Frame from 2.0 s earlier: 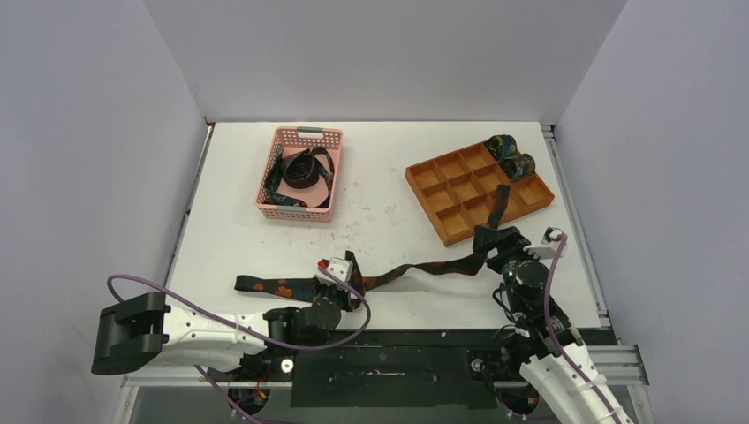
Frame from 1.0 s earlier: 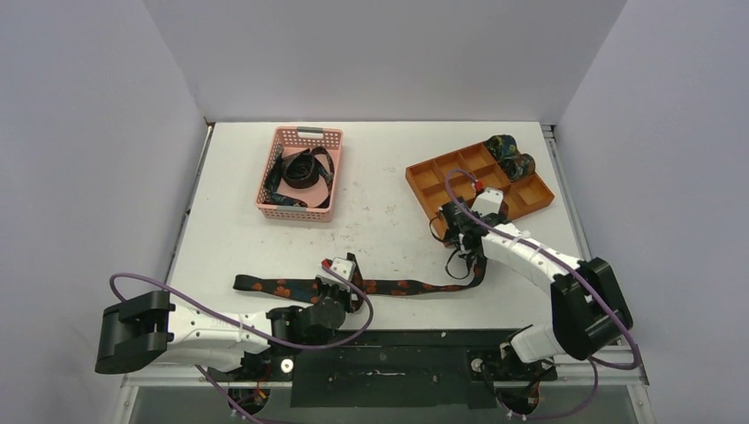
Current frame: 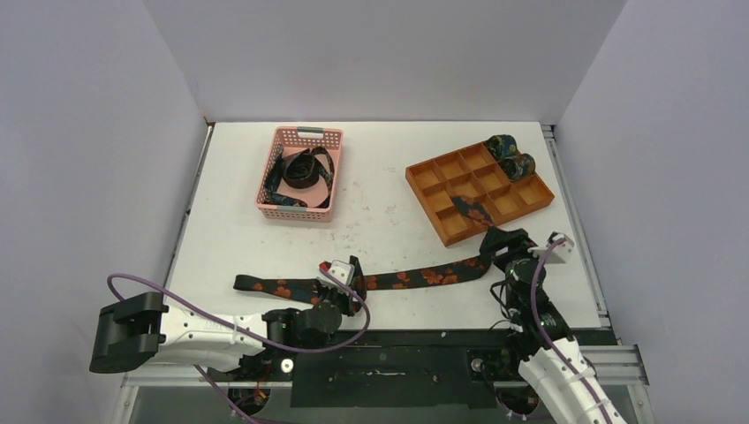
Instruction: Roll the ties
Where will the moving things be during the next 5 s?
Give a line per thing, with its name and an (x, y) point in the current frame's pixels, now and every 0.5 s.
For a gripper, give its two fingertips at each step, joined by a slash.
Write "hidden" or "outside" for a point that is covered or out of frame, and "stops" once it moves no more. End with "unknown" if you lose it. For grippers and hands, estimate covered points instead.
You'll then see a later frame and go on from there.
robot's left gripper: (355, 277)/(355, 277) (356, 278)/(356, 278) (363, 277)/(363, 277) (364, 278)/(364, 278) (365, 280)/(365, 280) (376, 277)/(376, 277) (431, 273)/(431, 273) (462, 272)/(462, 272) (455, 261)/(458, 288) (425, 241)/(437, 257) (398, 252)/(410, 257)
robot's right gripper: (492, 228)/(507, 240) (482, 226)/(506, 243) (447, 245)/(478, 244) (465, 236)/(485, 232) (484, 248)/(506, 252) (520, 246)/(540, 268) (511, 224)/(531, 247) (511, 219)/(532, 242) (511, 214)/(535, 236) (495, 234)/(512, 248) (476, 269)/(486, 278)

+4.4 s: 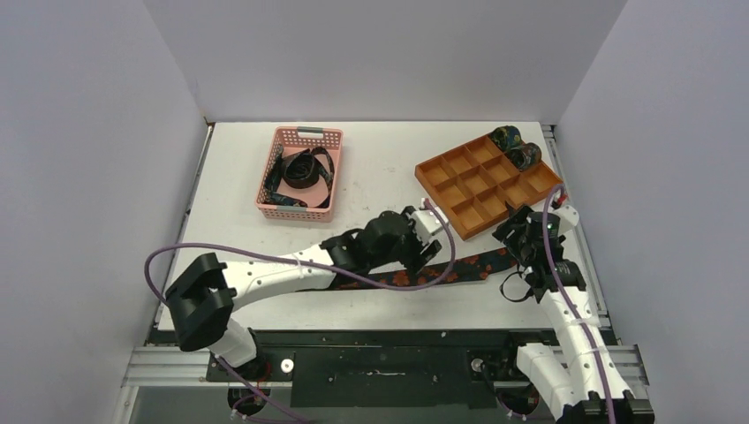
robot's left gripper: (425, 236)/(437, 254) (400, 251)/(413, 257) (394, 260)/(404, 264) (396, 254)/(406, 257) (404, 257)/(415, 262) (427, 256)/(438, 260) (451, 257)/(459, 260) (413, 268)/(422, 271) (407, 258)/(420, 268) (409, 269)/(414, 282) (413, 271)/(414, 274)
robot's right gripper: (500, 228)/(518, 242) (476, 268)/(488, 278) (479, 274)/(480, 274) (473, 266)/(473, 266) (478, 255)/(489, 263) (493, 251)/(502, 258) (484, 262)/(488, 266) (448, 267)/(451, 270) (458, 260)/(466, 265) stops

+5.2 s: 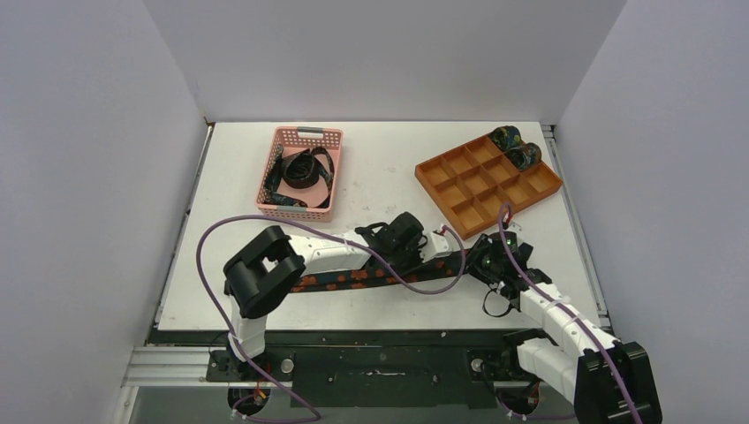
robot's left gripper: (415, 270)/(415, 270) (405, 266)/(405, 266) (411, 260)/(411, 260) (412, 273)/(412, 273) (416, 271)/(416, 271) (423, 268)/(423, 268) (421, 264)/(421, 264) (426, 265)/(426, 265) (424, 272)/(424, 272) (429, 275)/(429, 275) (430, 275)/(430, 275)
robot's right gripper: (460, 261)/(467, 265) (465, 260)/(471, 264) (467, 259)/(473, 263) (467, 258)/(473, 263) (465, 257)/(471, 262) (462, 256)/(469, 261) (457, 257)/(463, 263) (448, 258)/(454, 263) (449, 259)/(455, 264) (444, 257)/(451, 264) (451, 258)/(456, 264)

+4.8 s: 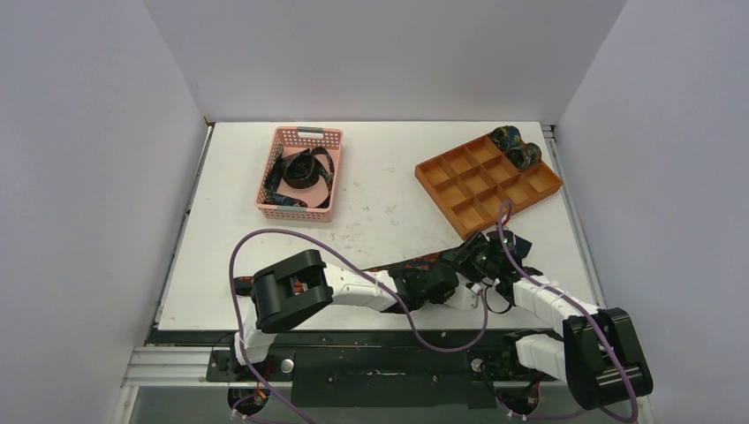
dark tie with orange flowers: (407, 268) (407, 268) (407, 268) (407, 268) (407, 268) (407, 268) (409, 268) (420, 267) (442, 264) (445, 264) (427, 268)
robot's left gripper: (430, 275)/(430, 275) (430, 275)/(430, 275) (429, 274)/(429, 274) (429, 274)/(429, 274) (429, 274)/(429, 274) (429, 273)/(429, 273) (430, 273)/(430, 273) (423, 256)/(427, 281) (396, 248)/(418, 277) (340, 256)/(374, 267) (323, 262)/(357, 269)
robot's right gripper: (445, 257)/(452, 264) (452, 258)/(457, 263) (452, 261)/(453, 261) (458, 256)/(460, 257) (449, 253)/(456, 259) (448, 257)/(449, 258) (457, 254)/(457, 254) (481, 247)/(481, 247) (507, 250)/(507, 250) (503, 244)/(518, 259) (469, 247)/(484, 257)

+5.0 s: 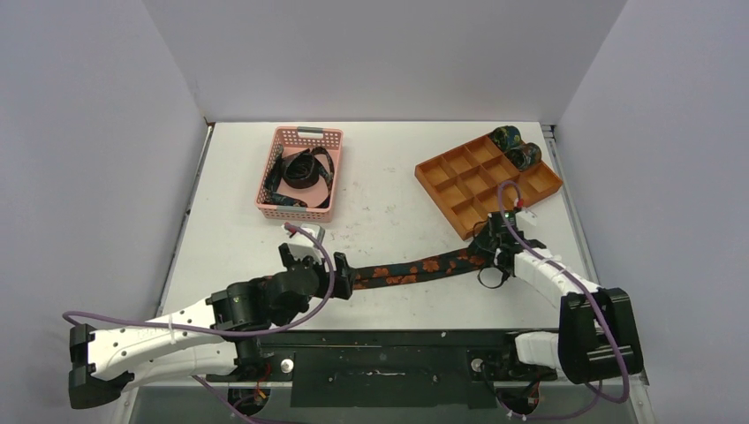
dark tie with orange flowers: (426, 268) (432, 270) (426, 272) (442, 266) (460, 265) (461, 265) (460, 265) (456, 265) stops
robot's left gripper: (322, 262)/(356, 269) (315, 266)/(348, 271) (308, 270)/(340, 272) (301, 281)/(332, 277) (294, 285)/(326, 277) (312, 273)/(335, 259) (320, 265)/(332, 258) (319, 265)/(319, 264) (311, 268)/(314, 265) (304, 272)/(317, 261) (305, 280)/(322, 265)
robot's right gripper: (476, 247)/(490, 257) (523, 245)/(532, 259) (474, 207)/(493, 220) (460, 243)/(478, 254) (481, 241)/(498, 255) (407, 253)/(427, 255) (403, 255)/(423, 256) (404, 254)/(423, 255) (416, 254)/(436, 256) (431, 247)/(452, 248) (410, 252)/(430, 249)

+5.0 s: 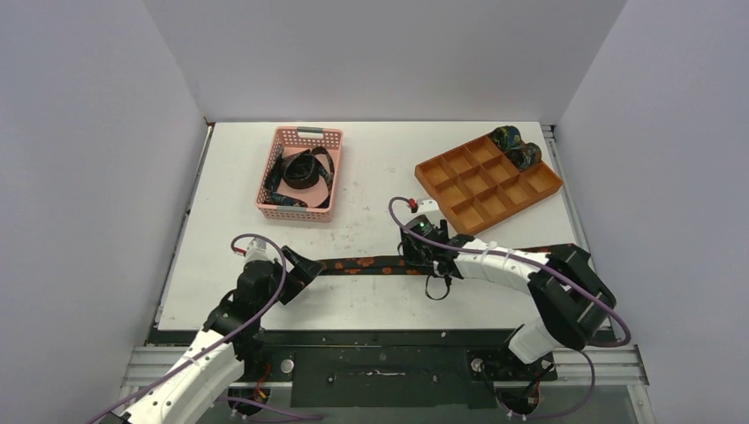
dark tie with orange flowers: (452, 264) (452, 264) (452, 265) (452, 266) (453, 266) (454, 266) (454, 266) (454, 266) (444, 264) (438, 264) (436, 265)
robot's left gripper: (305, 281)/(322, 265) (309, 283)/(326, 267) (311, 283)/(327, 268) (311, 283)/(328, 269) (311, 285)/(328, 270) (311, 285)/(328, 270) (310, 285)/(327, 270) (308, 276)/(327, 263) (309, 269)/(327, 256) (304, 260)/(312, 254) (299, 271)/(301, 268)
robot's right gripper: (410, 253)/(430, 249) (404, 258)/(424, 254) (415, 261)/(428, 259) (422, 262)/(422, 262) (423, 267)/(424, 267) (422, 270)/(423, 270) (419, 262)/(423, 262) (452, 233)/(471, 239) (453, 249)/(468, 256) (423, 251)/(437, 254) (406, 259)/(418, 261)

